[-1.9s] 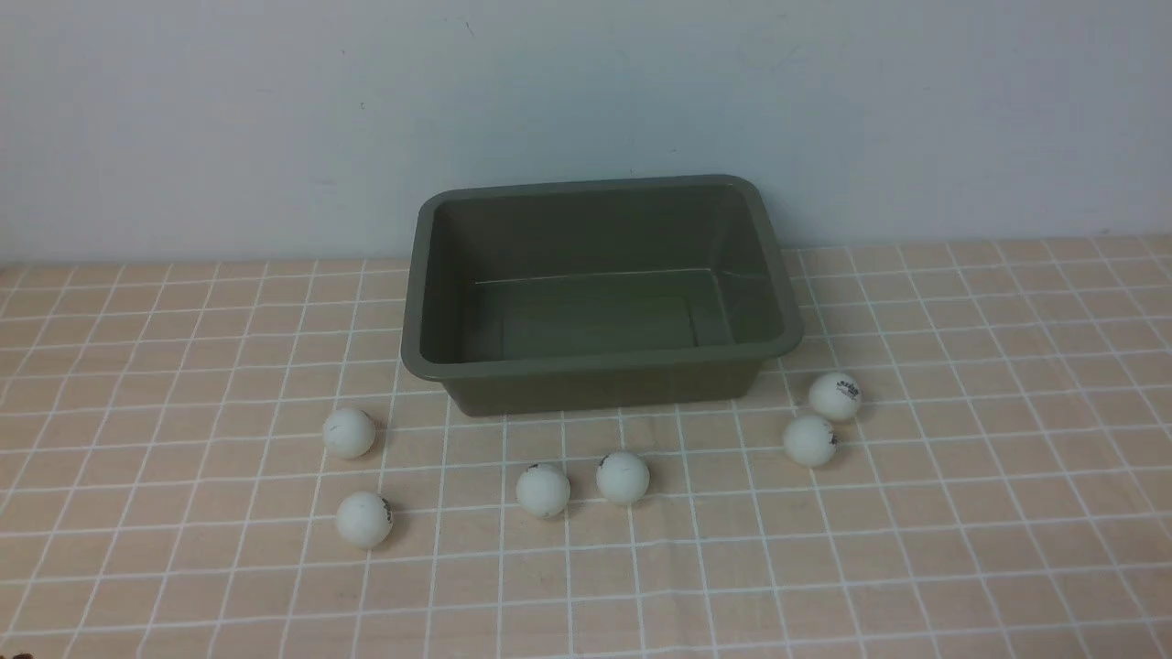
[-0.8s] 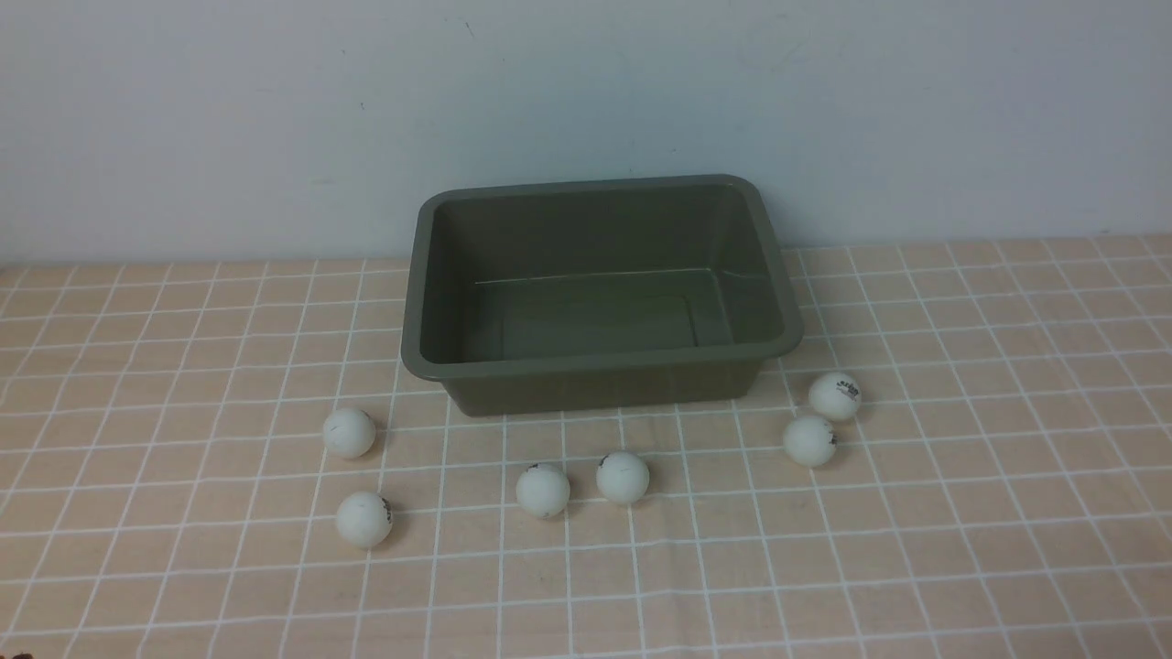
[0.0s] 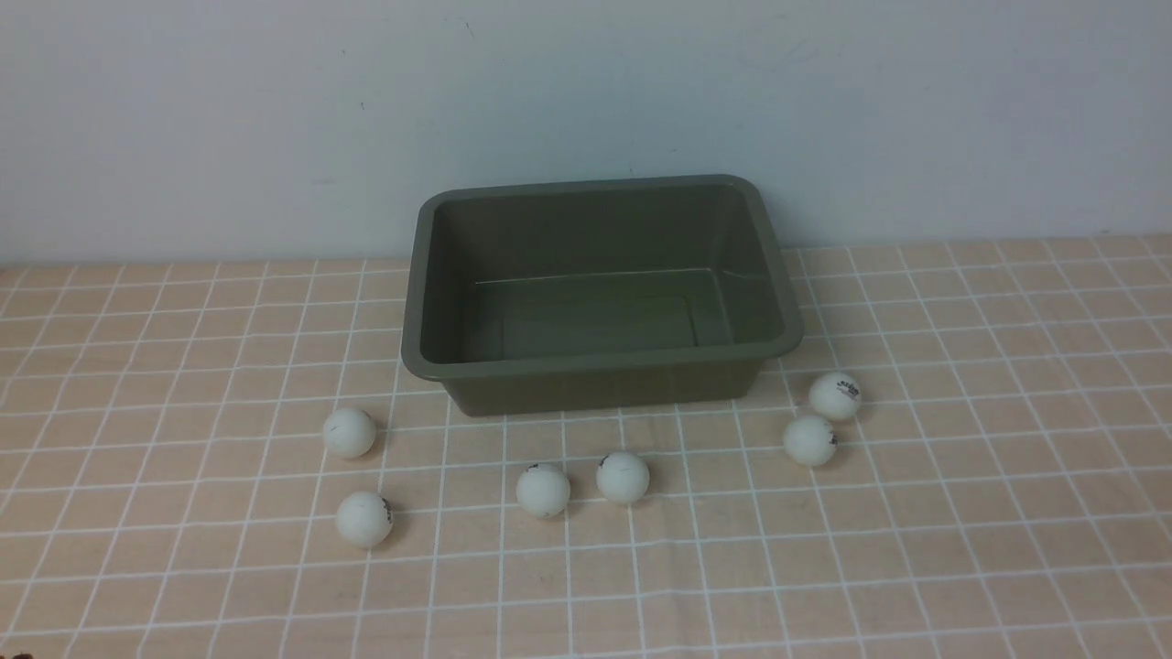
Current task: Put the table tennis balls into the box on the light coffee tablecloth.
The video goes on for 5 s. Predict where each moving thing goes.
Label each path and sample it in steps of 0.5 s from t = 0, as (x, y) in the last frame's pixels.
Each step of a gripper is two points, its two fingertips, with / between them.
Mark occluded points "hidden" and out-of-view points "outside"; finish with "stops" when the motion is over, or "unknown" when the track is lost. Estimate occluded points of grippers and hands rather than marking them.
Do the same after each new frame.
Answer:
white table tennis ball: (350, 432) (350, 432) (350, 432) (350, 432) (350, 432) (350, 432) (350, 432) (349, 432) (348, 432) (378, 384) (415, 324)
robot's left gripper: outside outside outside outside (69, 471)/(84, 477) (246, 389)/(284, 401) (318, 405)/(353, 410) (282, 368)/(329, 382) (321, 398)/(367, 410) (333, 404)/(380, 420) (322, 395)/(360, 412)

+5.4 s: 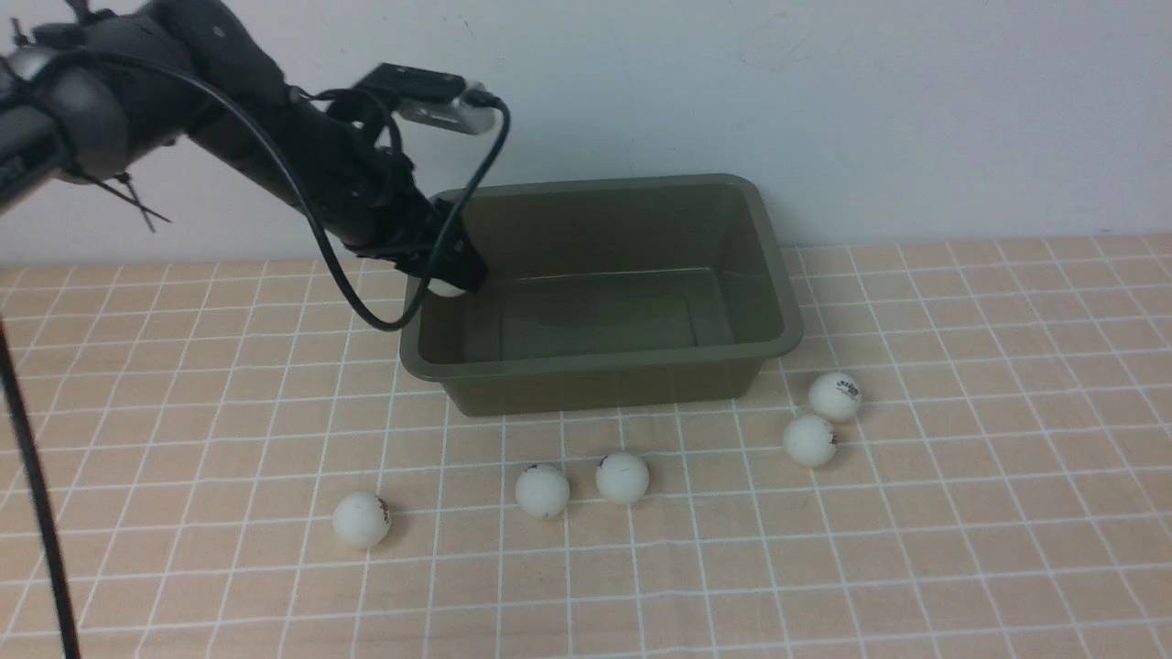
white table tennis ball: (445, 276) (520, 325) (634, 303) (705, 282) (709, 293) (700, 313) stops
white table tennis ball: (363, 518) (363, 518) (363, 518) (363, 518) (355, 518) hidden hidden (535, 346) (576, 339) (619, 333) (648, 329)
robot's left gripper: (446, 266)/(479, 280) (417, 182)/(472, 199) (334, 171)/(364, 173) (267, 529)/(296, 540) (323, 471)/(382, 498) (345, 512)/(386, 529) (451, 284)/(490, 299) (483, 227)/(526, 242) (440, 129)/(457, 128) (412, 476)/(420, 481) (488, 464)/(532, 497)

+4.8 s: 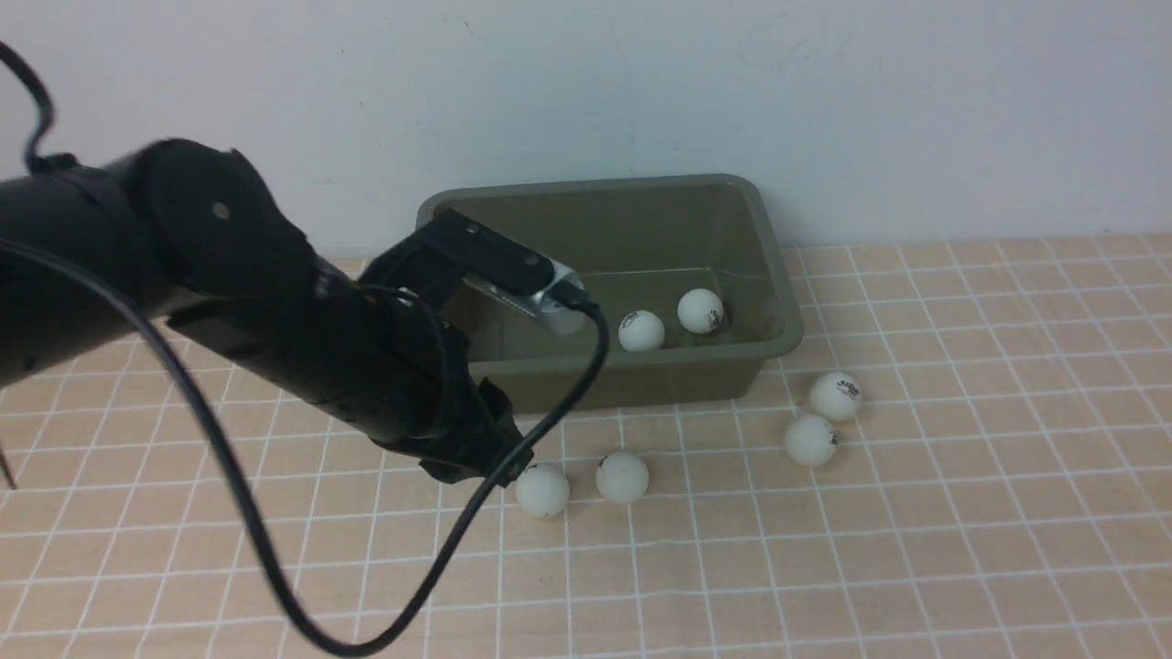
white table tennis ball: (641, 331) (659, 326) (663, 322) (663, 322) (663, 322) (663, 322) (663, 322) (663, 322) hidden hidden hidden
white table tennis ball: (542, 489) (542, 489) hidden hidden (610, 359) (594, 343) (579, 328) (569, 318) hidden hidden hidden
robot's left gripper: (494, 444)/(523, 467) (489, 477)/(536, 510) (529, 471)/(574, 509) (536, 468)/(570, 497) (604, 328)/(643, 356) (536, 243)/(583, 271) (553, 258)/(590, 265) (602, 567)/(618, 579) (610, 436)/(654, 481) (615, 439)/(673, 470) (605, 455)/(645, 483)

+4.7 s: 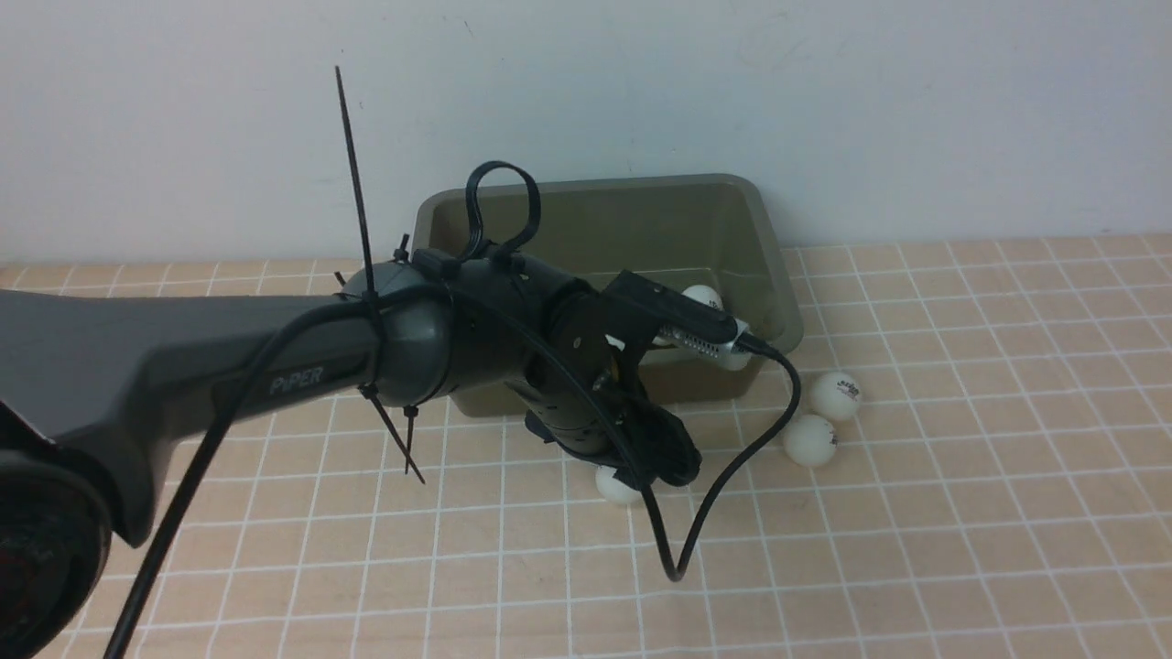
white table tennis ball: (621, 478) hidden hidden (527, 372) (530, 317) (553, 282) (572, 278) (573, 279) (571, 280) (562, 280) (559, 280)
white table tennis ball: (835, 395) (835, 395) (835, 395) (835, 395) (835, 395) (835, 395) (835, 395) (835, 395) (835, 395) (835, 397) (890, 379)
robot's left gripper: (603, 442)/(659, 473) (601, 458)/(639, 487) (613, 247)/(652, 278) (509, 163)/(565, 207) (501, 259)/(529, 271) (423, 441)/(423, 441) (424, 449)/(426, 451) stops
robot's right gripper: outside outside outside outside outside (1100, 389)/(1133, 369) (923, 311)/(949, 303) (840, 324)/(902, 318) (815, 346)/(873, 351) (811, 385)/(868, 390) (858, 381)/(901, 375)

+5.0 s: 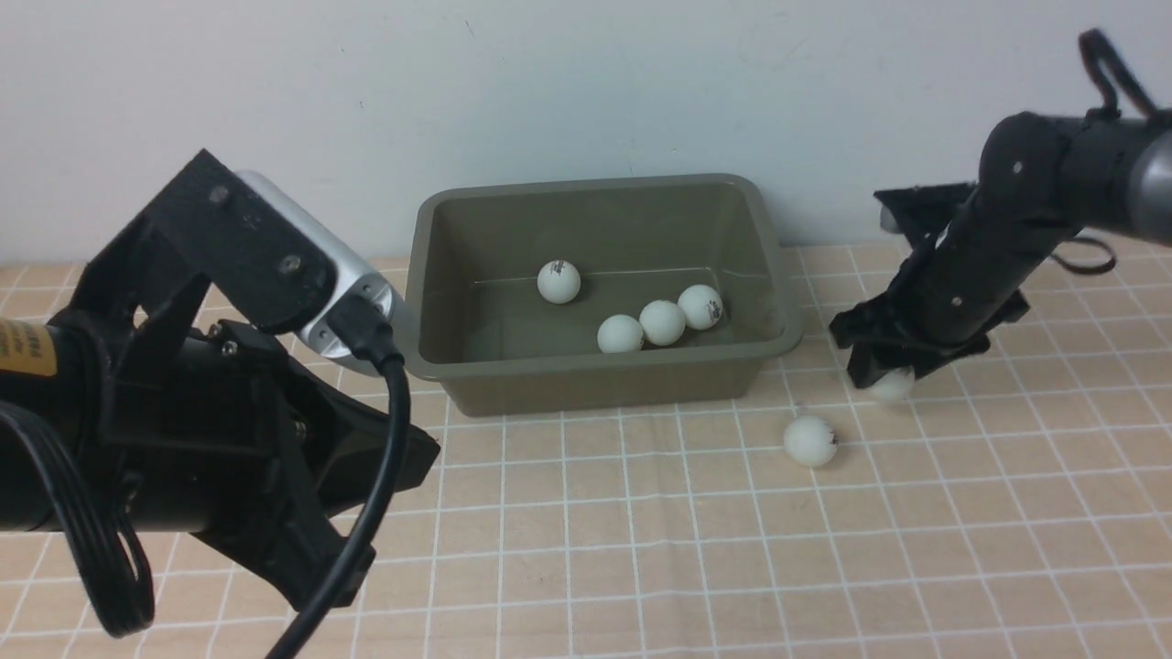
white table tennis ball: (663, 322) (663, 322) (663, 322) (663, 322) (663, 322) (663, 322) (663, 322) (663, 322) (663, 322) (623, 297) (609, 280)
white table tennis ball: (621, 335) (621, 335) (622, 340) (625, 354) (627, 364) stops
white table tennis ball: (890, 379) (750, 265) (701, 281) (653, 310) (612, 331) (599, 331) (593, 340) (588, 342) stops
white table tennis ball: (809, 439) (809, 439) (809, 439) (809, 439) (809, 439) (809, 439) (809, 439) hidden hidden (700, 328) hidden
robot's left gripper: (423, 456)/(426, 459) (422, 468)/(425, 471) (421, 480)/(424, 483) (420, 489)/(423, 492) (421, 480)/(424, 483) (422, 478)/(425, 481) (427, 478)/(430, 481) (429, 478)/(432, 481) (430, 472)/(433, 475) stops
robot's right gripper: (858, 381)/(901, 375) (701, 221)/(732, 216) (705, 212)/(749, 197) (936, 159)/(968, 152) (869, 434)/(898, 421) (806, 438)/(859, 413) (779, 433)/(829, 413) (916, 327)/(962, 312) (695, 244)/(729, 228) (702, 153)/(761, 134) outside

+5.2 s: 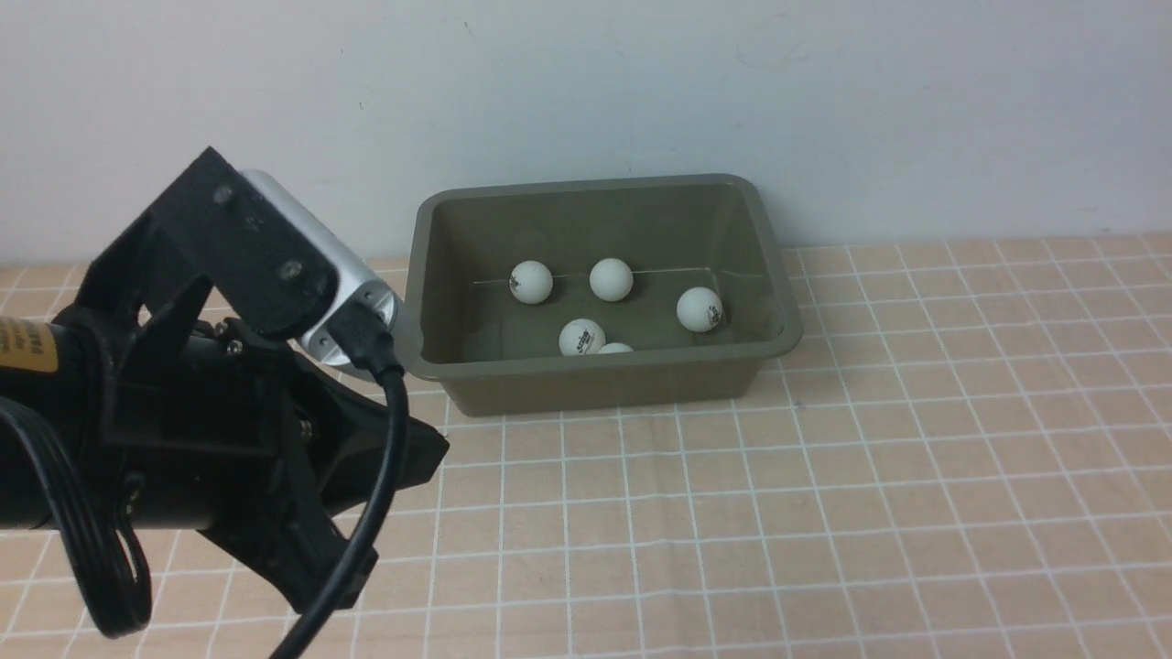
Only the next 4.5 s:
white table tennis ball: (612, 278) (650, 275) (670, 267) (662, 268) stops
white table tennis ball: (531, 282) (555, 282) (584, 280) (604, 279) (616, 278) stops
robot's left gripper: (431, 453)/(434, 456) (432, 448)/(435, 452) (432, 448)/(435, 452) (439, 449)/(442, 453) (445, 446)/(448, 449) (446, 406)/(449, 410) (466, 376)/(470, 379) (463, 305)/(467, 308) (296, 60)/(301, 63) (22, 247)/(28, 250)

